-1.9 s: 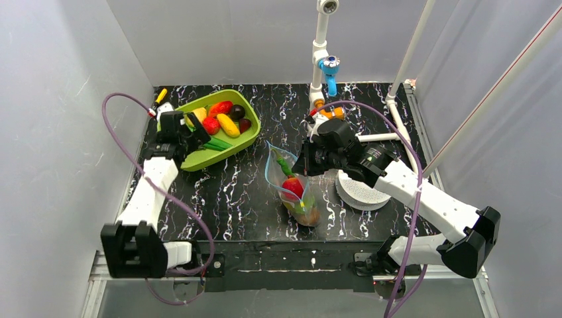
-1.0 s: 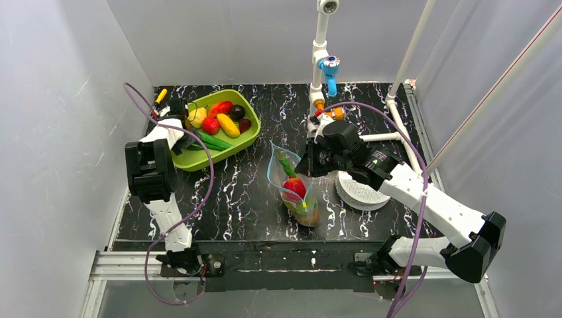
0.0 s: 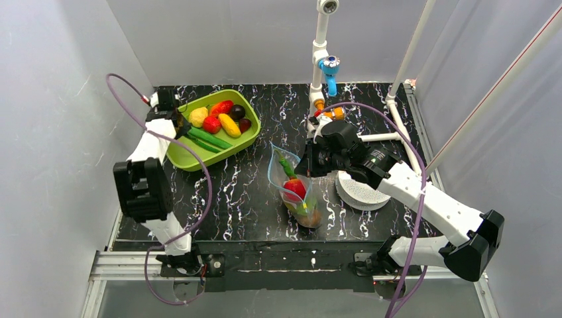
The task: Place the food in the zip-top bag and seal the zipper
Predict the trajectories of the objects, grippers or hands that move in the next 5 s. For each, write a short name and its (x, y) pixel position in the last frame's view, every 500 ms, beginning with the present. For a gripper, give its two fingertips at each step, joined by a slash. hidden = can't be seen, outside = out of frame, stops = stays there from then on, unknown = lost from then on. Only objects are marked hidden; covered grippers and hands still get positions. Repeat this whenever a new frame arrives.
dark green bumpy cucumber: (180, 128) (229, 124) (263, 128) (272, 150) (280, 165) (284, 170) (286, 170) stops
robot's left gripper: (181, 133)/(184, 131) (211, 111)/(214, 109) (265, 143)/(267, 141) (275, 165)/(277, 161) (280, 179)/(281, 175) (278, 173)/(280, 167) (279, 175)/(288, 152) (258, 146)/(275, 137) (194, 148)/(224, 144) (183, 156)/(199, 136) (191, 149)/(201, 136)

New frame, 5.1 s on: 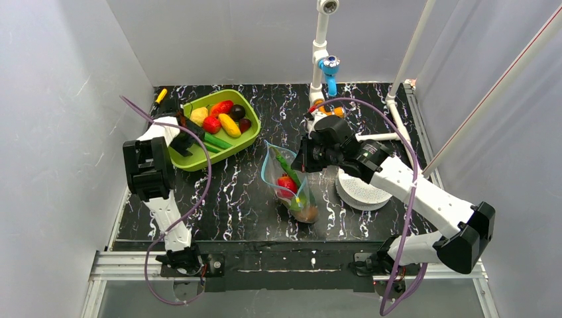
dark green bumpy cucumber: (289, 172) (289, 172) (289, 172) (289, 172) (288, 173) (284, 175) (279, 176) stops
long thin green chili: (199, 142) (198, 141) (197, 140) (201, 125) (224, 116) (254, 128) (266, 146) (272, 160) (275, 171) (275, 179) (274, 183)
red apple: (286, 186) (286, 186) (286, 186) (286, 186) (285, 187) (280, 188) (275, 187) (273, 185) (272, 186) stops
light green round vegetable: (299, 201) (299, 202) (299, 202) (299, 202) (298, 202) (294, 202) (288, 202) stops
robot's left gripper: (191, 153)/(202, 140) (194, 150)/(197, 147) (189, 142)/(190, 141) (196, 134)/(198, 133) (203, 95)/(204, 94) (254, 123)/(255, 124) (265, 137)/(265, 137) (270, 152)/(271, 153) (276, 165)/(278, 166) (264, 171)/(279, 174) (237, 158)/(257, 160)
robot's right gripper: (292, 166)/(292, 166) (290, 167)/(290, 167) (290, 167)/(290, 167) (290, 167)/(290, 167) (289, 168)/(289, 168) (286, 166)/(286, 166) (281, 165)/(281, 165) (279, 162)/(279, 162) stops

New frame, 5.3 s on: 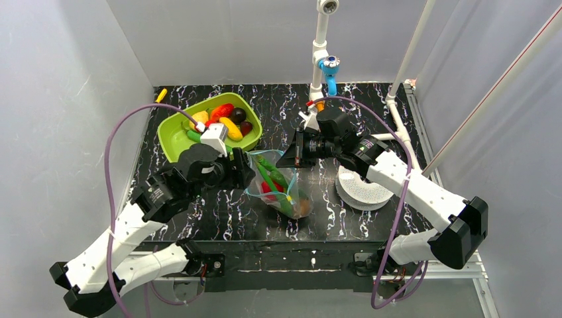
dark green bumpy cucumber: (276, 176) (277, 180) (280, 178) (287, 175) (292, 174) (292, 175) stops
long thin green chili: (273, 185) (275, 186) (279, 184) (284, 181) (288, 180) (288, 181) stops
long yellow squash: (230, 128) (230, 128) (230, 128) (230, 128) (230, 128) (230, 128) (230, 128) (233, 130) (225, 124) (238, 133) (257, 150)
red apple: (270, 191) (269, 193) (272, 192) (278, 188) (281, 186) (281, 188) stops
brown potato: (300, 207) (291, 216) (291, 218) (300, 214) (303, 213) stops
robot's left gripper: (236, 171)/(254, 172) (257, 182)/(257, 182) (258, 178)/(259, 177) (242, 163)/(260, 159) (206, 138)/(225, 129) (198, 134)/(215, 125) (201, 131)/(216, 123) (220, 128)/(229, 117) (236, 136)/(242, 130) (222, 116)/(228, 109) (250, 140)/(252, 135)
robot's right gripper: (277, 164)/(277, 164) (278, 166)/(278, 166) (287, 166)/(287, 166) (293, 162)/(293, 162) stops

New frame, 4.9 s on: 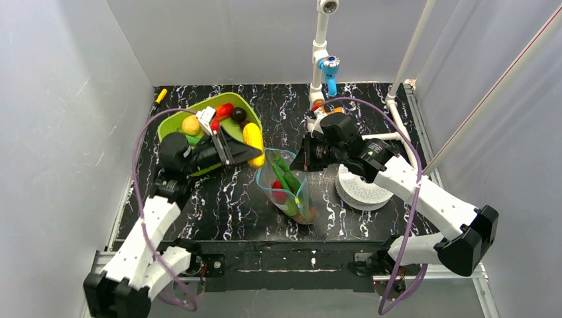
clear zip-top bag with blue zipper: (286, 185) (287, 185) (287, 185) (285, 185) (284, 187) (277, 185) (260, 184) (249, 184) (248, 184) (249, 184) (253, 187)
dark green bumpy cucumber: (290, 178) (288, 179) (288, 179) (286, 178) (285, 179) (280, 181) (264, 181) (252, 180) (249, 180) (250, 182) (253, 184)
long thin green chili: (286, 185) (286, 185) (285, 184) (284, 182) (282, 183) (275, 182) (256, 181) (243, 181) (241, 182) (243, 182) (246, 183)
long yellow squash: (254, 145) (268, 165) (280, 180) (290, 204) (291, 205) (286, 206) (276, 201) (269, 198) (266, 198) (266, 195) (270, 195)
red apple: (281, 191) (280, 191) (280, 191) (279, 191) (278, 194) (271, 188) (250, 188) (237, 192) (235, 193) (236, 194) (241, 196)
light green round vegetable: (296, 204) (296, 204) (297, 204) (299, 203) (299, 204) hidden hidden hidden hidden (262, 202) (267, 204)
robot's left gripper: (259, 153)/(260, 150) (276, 176)/(280, 170) (273, 180)/(282, 171) (254, 168)/(264, 172) (256, 171)/(264, 171) (259, 168)/(260, 168) (234, 171)/(234, 170) (225, 171)/(226, 171) (223, 172)/(224, 172) (220, 165)/(235, 163) (276, 161)/(284, 177)
robot's right gripper: (290, 166)/(290, 166) (287, 166)/(287, 166) (287, 166)/(287, 166) (287, 167)/(287, 167) (286, 169)/(286, 169) (283, 171)/(290, 169) (274, 191)/(288, 175) (276, 207)/(284, 187) (268, 194)/(273, 183) (277, 180)/(277, 180) (281, 182)/(281, 182)

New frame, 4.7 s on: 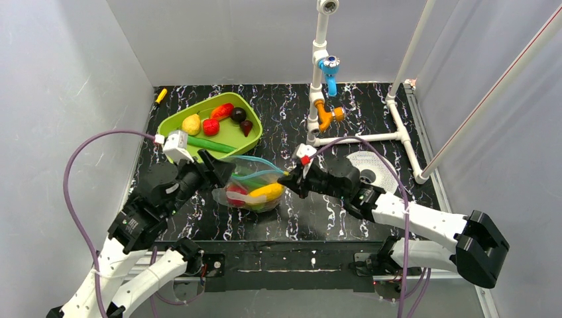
clear zip-top bag with blue zipper: (250, 184) (255, 188) (253, 189) (252, 193) (251, 193) (251, 194) (251, 195) (255, 193) (279, 193) (278, 192) (274, 192)
dark green bumpy cucumber: (251, 183) (254, 184) (250, 185) (250, 188) (250, 189) (251, 189) (252, 189) (254, 188) (277, 190) (274, 187) (270, 187)
long thin green chili: (244, 183) (247, 183) (242, 184) (240, 189) (240, 190) (241, 190) (242, 190) (246, 191) (267, 192) (265, 191) (261, 191)
long yellow squash: (266, 193) (272, 196) (273, 198) (272, 199) (271, 199) (271, 199) (272, 198) (276, 197) (297, 194) (294, 193) (290, 192)
red apple: (236, 195) (244, 196) (244, 200) (243, 202) (242, 203) (242, 203) (244, 203) (249, 205) (270, 209) (267, 206) (265, 206)
light green round vegetable: (262, 202) (270, 205) (271, 206) (271, 206) (271, 206) (271, 206) (272, 206) (276, 205) (294, 206) (291, 202) (288, 201)
robot's left gripper: (220, 165)/(235, 163) (276, 161)/(284, 177) (286, 170)/(288, 185) (282, 178)/(282, 179) (278, 179)/(278, 180) (278, 178)/(279, 183) (289, 171)/(292, 179) (288, 175)/(289, 177) (274, 177)/(275, 179) (246, 184)/(247, 186) (238, 188)/(239, 190)
robot's right gripper: (277, 180)/(277, 180) (281, 182)/(281, 182) (282, 186)/(282, 186) (284, 187)/(285, 185) (284, 187)/(286, 181) (282, 181)/(282, 181) (282, 182)/(282, 182) (283, 180)/(283, 180) (292, 173)/(292, 173) (314, 162)/(314, 162) (313, 167)/(313, 167)

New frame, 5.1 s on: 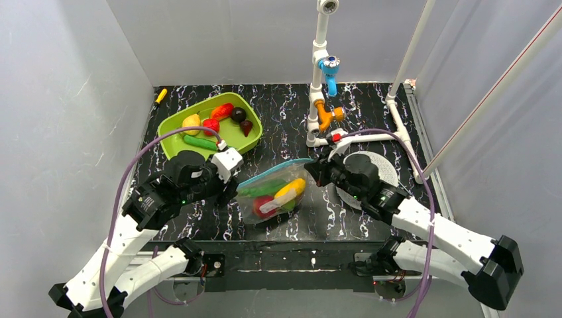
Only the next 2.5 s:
clear zip-top bag with blue zipper: (273, 191) (261, 186) (259, 186) (268, 184) (277, 181) (280, 180)
dark green bumpy cucumber: (270, 187) (261, 183) (261, 183) (270, 182) (279, 182) (283, 182)
long thin green chili: (261, 191) (253, 186) (252, 180) (264, 179) (275, 177) (279, 177)
long yellow squash: (290, 191) (280, 187) (265, 183) (273, 178) (281, 173) (284, 171)
red apple: (264, 206) (258, 203) (250, 199) (256, 191) (261, 182) (263, 178)
light green round vegetable: (288, 201) (283, 200) (277, 196) (280, 193) (284, 190) (285, 189)
robot's left gripper: (227, 180)/(237, 192) (178, 159)/(203, 167) (165, 160)/(192, 166) (167, 160)/(193, 166) (169, 159)/(197, 165) (158, 149)/(191, 155)
robot's right gripper: (305, 164)/(305, 164) (292, 152)/(292, 152) (292, 160)/(292, 160) (298, 159)/(298, 159) (308, 176)/(329, 168) (327, 153)/(357, 145)

